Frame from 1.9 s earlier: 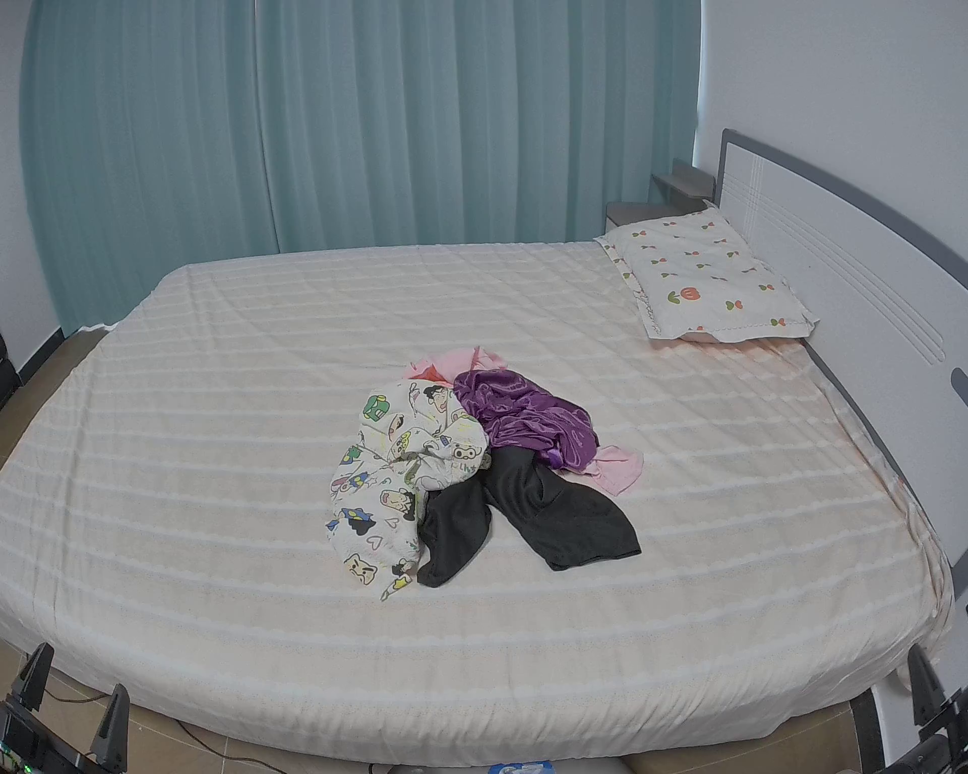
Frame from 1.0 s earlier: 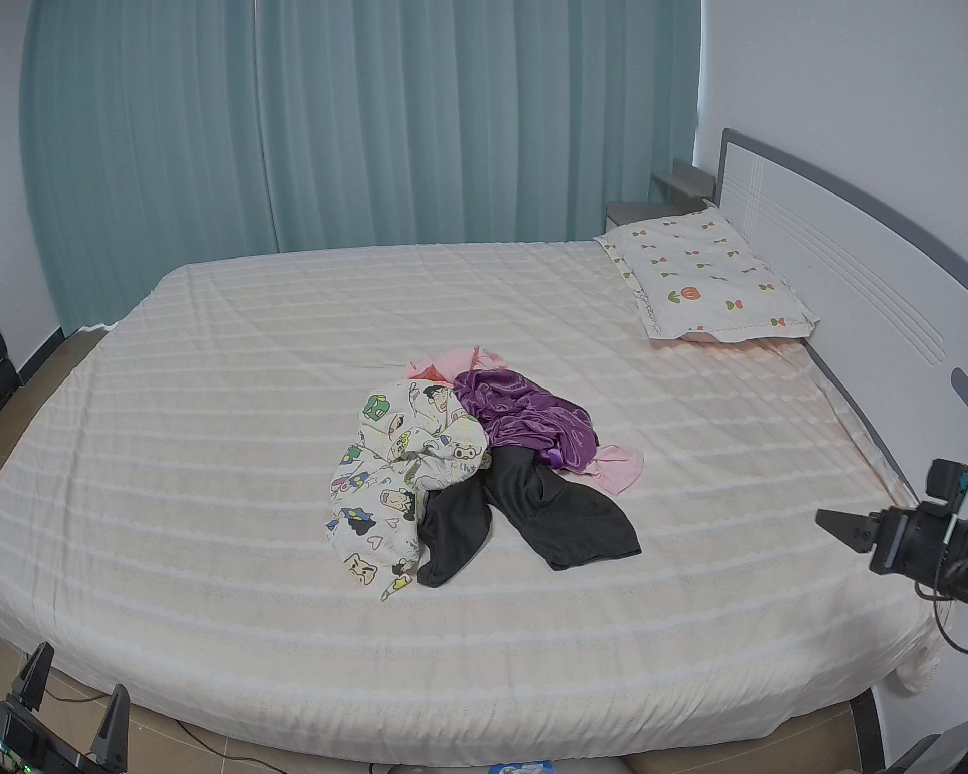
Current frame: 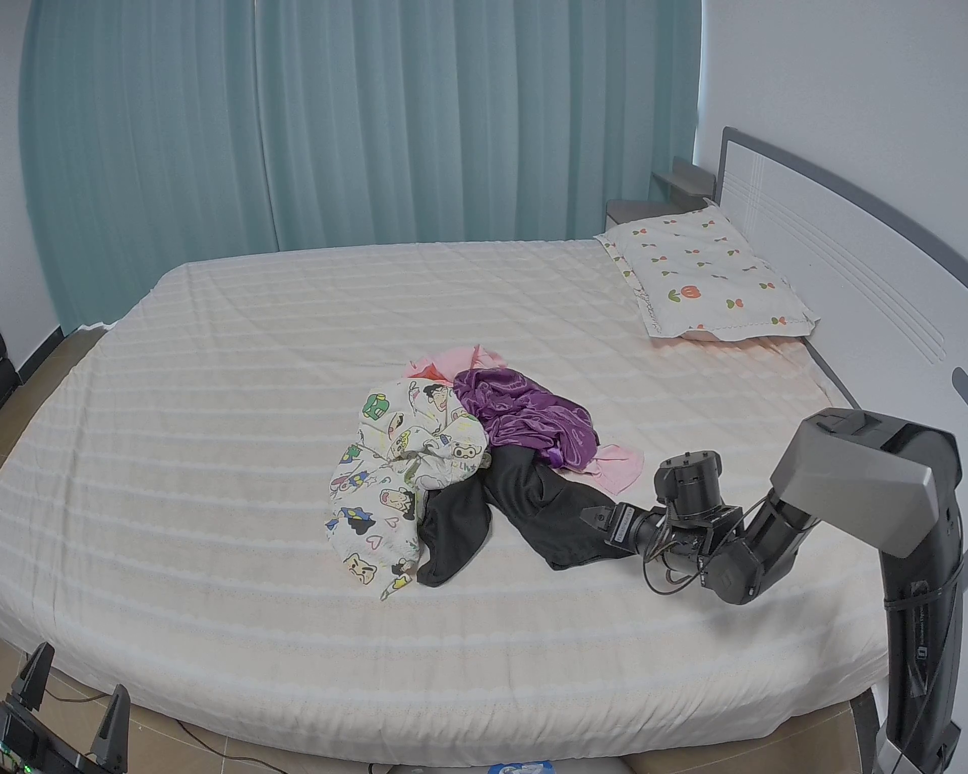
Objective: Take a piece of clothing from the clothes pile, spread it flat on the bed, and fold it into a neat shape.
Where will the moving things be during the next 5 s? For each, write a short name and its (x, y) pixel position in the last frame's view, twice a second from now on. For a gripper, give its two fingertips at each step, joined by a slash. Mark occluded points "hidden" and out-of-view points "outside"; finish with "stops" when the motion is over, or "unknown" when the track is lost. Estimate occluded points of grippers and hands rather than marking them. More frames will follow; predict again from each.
black T-shirt: (517, 506) (517, 506) (517, 506) (518, 507) (519, 508) (521, 507) (522, 506) (522, 506) (522, 506) (522, 505) (535, 495)
robot's left gripper: (50, 646)/(121, 687) (51, 646)/(121, 687) (51, 646)/(121, 687) (14, 601)/(76, 647) (78, 526)/(144, 558) (236, 510)/(313, 508) (389, 545)/(460, 528) (427, 564)/(491, 542) (428, 560)/(492, 539) (450, 563)/(454, 561) (446, 514)/(450, 511)
robot's right gripper: (584, 511)/(640, 532) (565, 522)/(618, 541) (582, 536)/(585, 537) (607, 541)/(610, 543) (620, 535)/(623, 537) (624, 531)/(626, 533) (626, 528)/(629, 530) (627, 525)/(629, 527) (627, 524)/(629, 526) (623, 519)/(626, 521) (643, 465)/(645, 467)

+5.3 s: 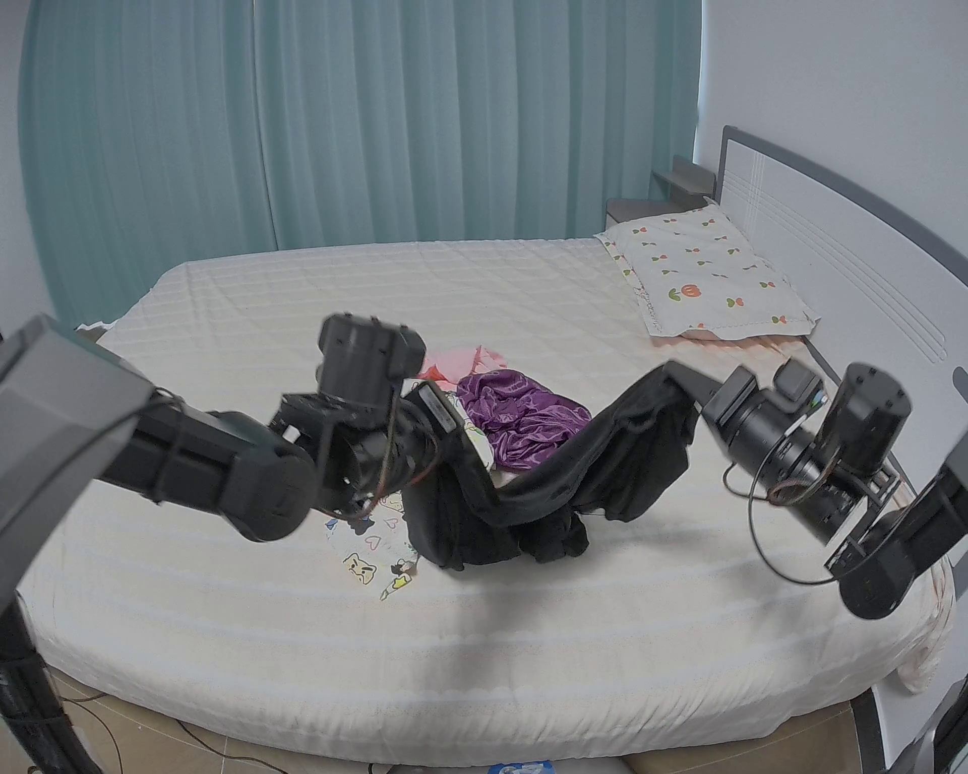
black T-shirt: (544, 487) (541, 492) (538, 498) (537, 486) (534, 478) (522, 488) (510, 498) (498, 507) (494, 525) (495, 524) (510, 527)
robot's left gripper: (425, 405)/(430, 401) (384, 387)/(388, 382) (383, 426)/(387, 422) (374, 420)/(378, 416) (341, 395)/(344, 390) (312, 377)/(315, 372) (286, 371)/(289, 366) (279, 393)/(282, 388) (293, 422)/(296, 417) (289, 407)/(292, 401) (301, 436)/(303, 431)
robot's right gripper: (681, 332)/(682, 335) (689, 310)/(690, 313) (681, 344)/(682, 347) (679, 328)/(680, 331) (674, 305)/(675, 308) (618, 291)/(620, 293) (603, 287)/(605, 290) (591, 313)/(593, 315) (549, 357)/(551, 359) (576, 321)/(578, 323) (631, 363)/(633, 365)

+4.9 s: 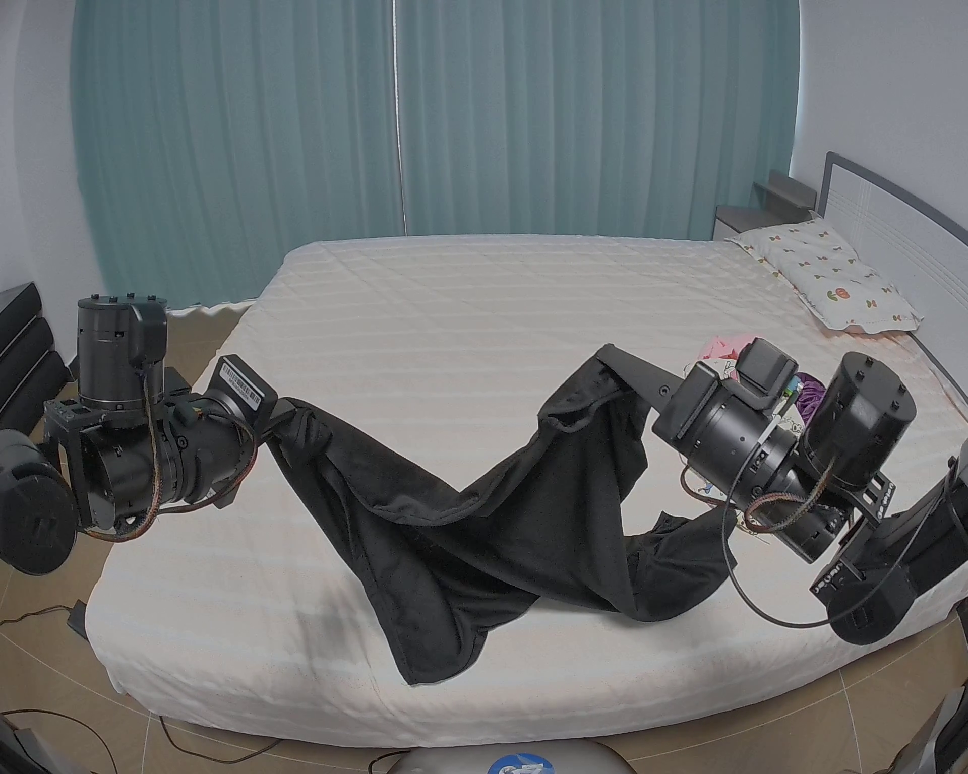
black T-shirt: (507, 528) (526, 526) (541, 487) (561, 464) (552, 466) (537, 529) (535, 590) stops
robot's left gripper: (293, 420)/(296, 415) (314, 476)/(317, 471) (269, 429)/(271, 423) (294, 371)/(297, 364) (337, 362)/(340, 357) (375, 388)/(378, 384) (360, 411)/(395, 351) (349, 468)/(389, 413) (326, 583)/(381, 542) (306, 630)/(369, 601) (311, 653)/(378, 631)
robot's right gripper: (617, 351)/(619, 353) (678, 394)/(679, 396) (836, 211)/(834, 216) (793, 109)/(793, 113) (689, 167)/(691, 170) (644, 272)/(646, 274) (621, 304)/(661, 342) (636, 388)/(676, 422) (655, 455)/(695, 486) (670, 500)/(709, 528) (670, 515)/(709, 543)

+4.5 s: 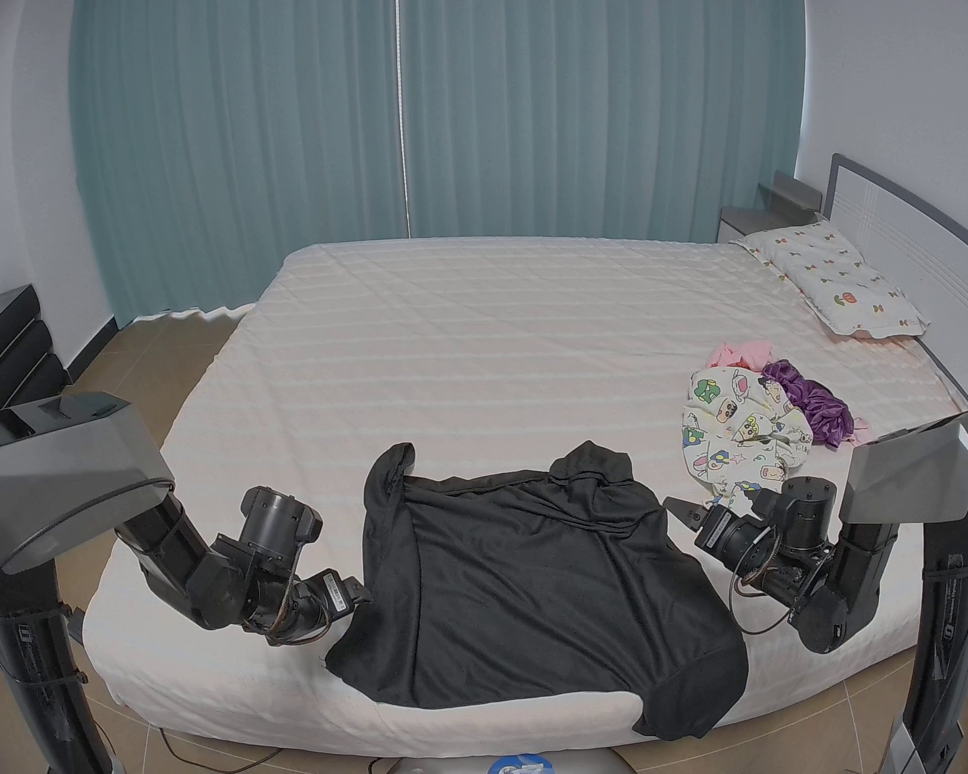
black T-shirt: (535, 590) (535, 590) (533, 589) (521, 589) (505, 590) (505, 590) (505, 592) (504, 596) (503, 599) (502, 608) (502, 620)
robot's left gripper: (306, 630)/(369, 601) (311, 653)/(378, 631) (326, 660)/(330, 659) (268, 673)/(271, 672) (250, 681)/(253, 680) (250, 684)/(253, 682) (249, 690)/(252, 689) (247, 703)/(264, 698) (235, 660)/(294, 630) (263, 623)/(309, 573) (269, 626)/(313, 573)
robot's right gripper: (670, 500)/(709, 528) (670, 515)/(709, 543) (671, 520)/(710, 548) (688, 536)/(727, 562) (666, 586)/(709, 602) (697, 605)/(700, 606) (711, 627)/(714, 627) (709, 634)/(742, 632) (690, 541)/(733, 559) (629, 452)/(668, 494) (594, 449)/(631, 495)

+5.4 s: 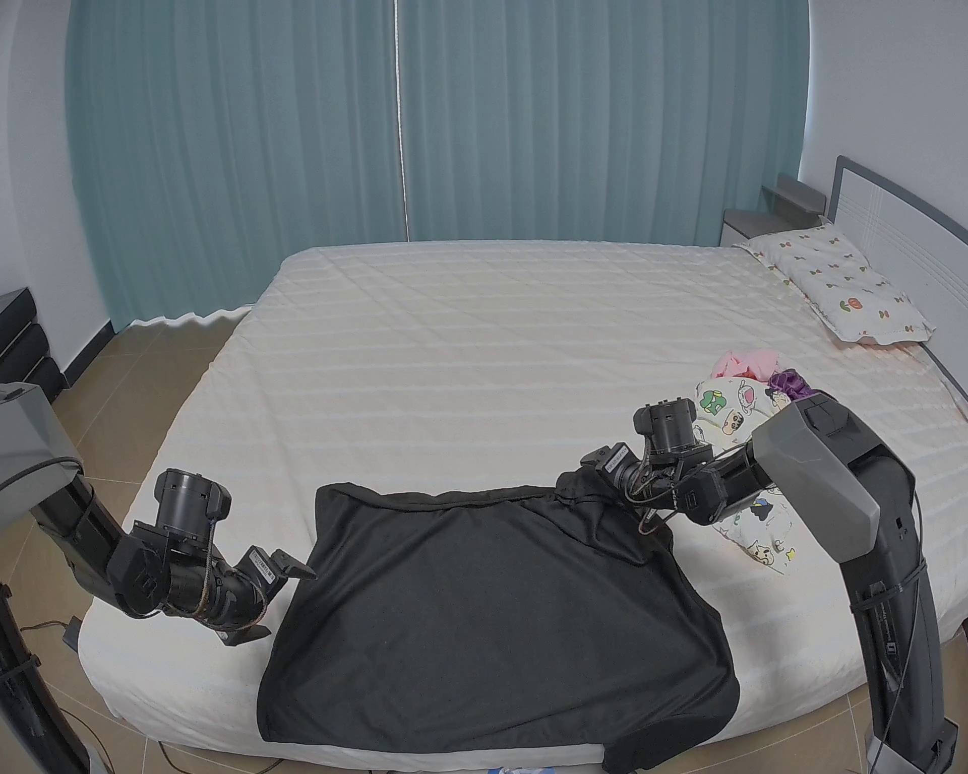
robot's left gripper: (271, 629)/(314, 576) (270, 632)/(313, 579) (270, 632)/(313, 579) (272, 632)/(313, 577) (272, 633)/(314, 578) (272, 633)/(314, 578) (272, 632)/(312, 576) (272, 634)/(312, 577) (273, 635)/(314, 578) (274, 632)/(314, 575) (276, 611)/(314, 551)
robot's right gripper: (590, 459)/(616, 491) (618, 433)/(619, 436) (621, 382)/(642, 410) (619, 419)/(651, 460) (623, 437)/(647, 469) (642, 427)/(643, 429) (646, 395)/(652, 405) (622, 425)/(652, 466) (628, 443)/(632, 449) (644, 367)/(645, 370) (633, 369)/(658, 412)

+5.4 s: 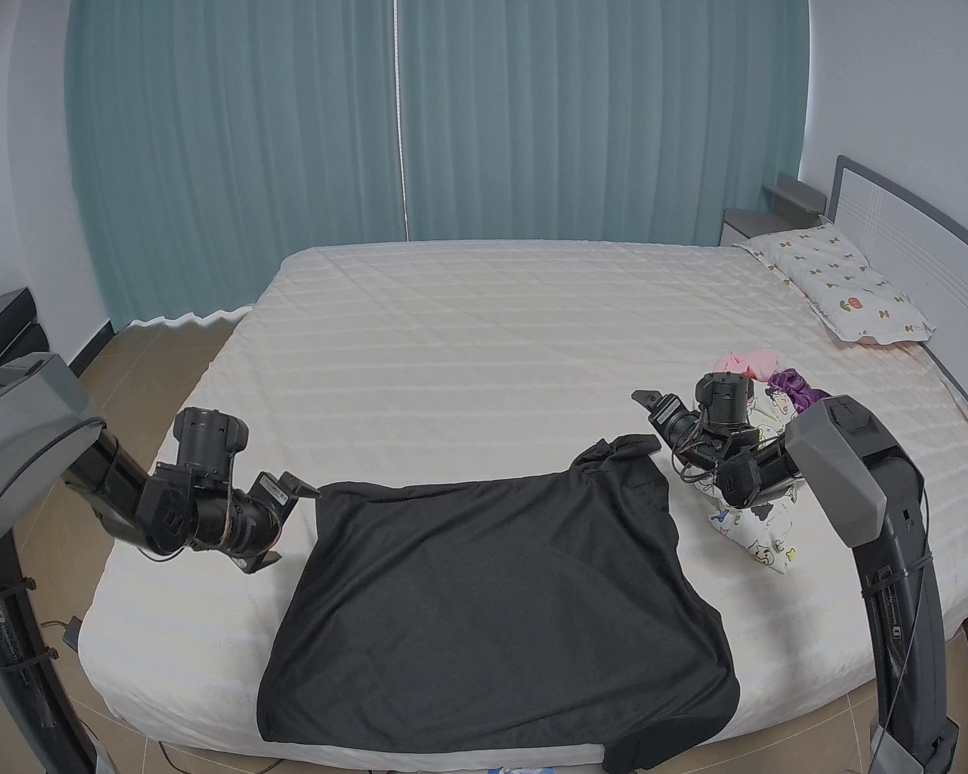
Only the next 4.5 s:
black T-shirt: (505, 611) (505, 611) (505, 611) (505, 611) (501, 607) (498, 603) (496, 602) (496, 602) (496, 602) (496, 571)
robot's left gripper: (284, 544)/(321, 486) (304, 499)/(342, 449) (305, 510)/(344, 469) (320, 489)/(322, 487) (303, 462)/(305, 459) (293, 448)/(296, 446) (291, 438)/(293, 436) (275, 471)/(314, 431) (267, 500)/(307, 458) (261, 571)/(302, 527)
robot's right gripper: (640, 387)/(670, 429) (652, 418)/(683, 462) (650, 433)/(686, 474) (654, 460)/(692, 498) (643, 459)/(681, 495) (651, 468)/(653, 470) (658, 421)/(660, 423) (637, 424)/(673, 456) (653, 451)/(691, 485) (676, 479)/(715, 516)

